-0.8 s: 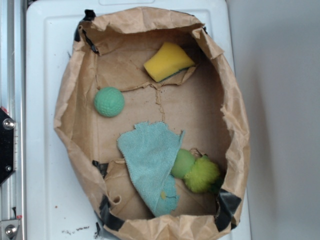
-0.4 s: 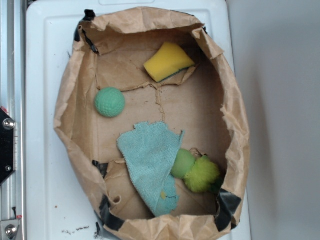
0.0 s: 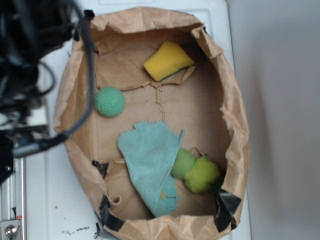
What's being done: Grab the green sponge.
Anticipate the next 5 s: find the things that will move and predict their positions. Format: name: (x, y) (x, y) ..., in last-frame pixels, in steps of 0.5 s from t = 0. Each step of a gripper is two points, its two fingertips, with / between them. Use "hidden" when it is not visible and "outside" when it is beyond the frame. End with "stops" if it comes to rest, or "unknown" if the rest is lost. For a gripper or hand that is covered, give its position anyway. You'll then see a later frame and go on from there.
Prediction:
black robot gripper: (41, 119)/(35, 65) (89, 125)/(83, 72) (138, 131)/(131, 78) (163, 127)/(154, 75) (172, 116)/(160, 64) (182, 104)/(166, 54) (178, 99)/(162, 50) (169, 96)/(155, 48) (166, 91)/(152, 44) (172, 87)/(157, 41) (169, 79)/(159, 48)

